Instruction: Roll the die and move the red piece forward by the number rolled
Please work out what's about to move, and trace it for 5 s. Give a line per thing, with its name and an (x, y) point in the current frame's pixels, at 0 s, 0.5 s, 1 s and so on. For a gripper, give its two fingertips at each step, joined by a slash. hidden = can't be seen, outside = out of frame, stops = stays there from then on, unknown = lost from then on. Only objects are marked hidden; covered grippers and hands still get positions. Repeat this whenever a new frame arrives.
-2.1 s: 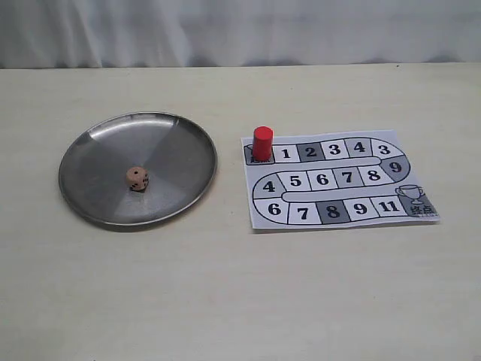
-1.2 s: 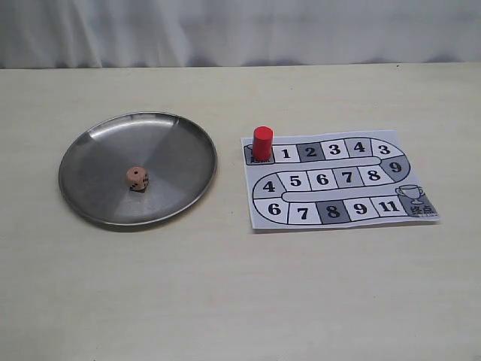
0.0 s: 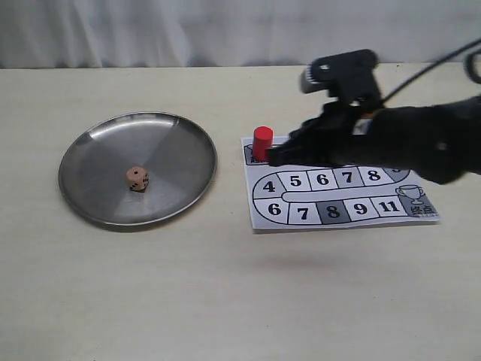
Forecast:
wooden die: (137, 178) (137, 180) hidden (328, 133) (344, 156) (371, 194) (381, 198) stops
robot's right gripper: (296, 141)/(299, 140) (123, 167)/(158, 145) (128, 178)/(145, 165) (247, 70)/(266, 58) (309, 152)/(327, 146) (300, 159)/(333, 148) (332, 137)/(349, 129) (375, 198)/(378, 197) (399, 230)/(402, 230) (384, 197)/(387, 197) (293, 129)/(309, 126)

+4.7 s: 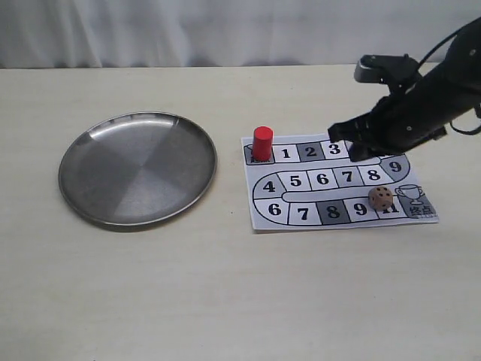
red cylindrical game piece: (262, 144) (262, 144) (262, 144) (260, 136) (285, 125) (303, 125) (318, 126) (319, 137) (320, 118) (326, 115) (332, 138)
robot's right gripper: (351, 154)/(354, 154) (264, 125)/(297, 116) (247, 140)/(282, 127) (248, 142)/(267, 134) (275, 107)/(295, 100) (274, 142)/(292, 135) (301, 108)/(321, 102) (308, 135)/(328, 129) (296, 142)/(315, 135) (317, 98)/(338, 91) (325, 141)/(344, 136)

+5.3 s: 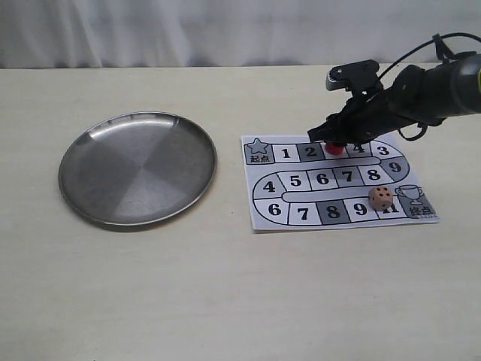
red cylindrical game piece: (336, 139) (357, 104) (357, 135) (359, 137) (360, 139) stops
robot's right gripper: (325, 140)/(345, 135) (352, 98)/(374, 94) (348, 135)/(368, 132) (347, 139)/(368, 136) (347, 142)/(367, 139) (336, 144)/(378, 139) (444, 19)/(457, 18) outside outside outside (471, 186)/(474, 185)

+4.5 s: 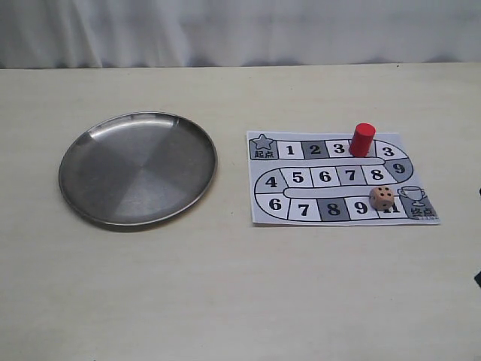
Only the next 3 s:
robot's right gripper: outside (471, 186)/(474, 185) outside outside stops

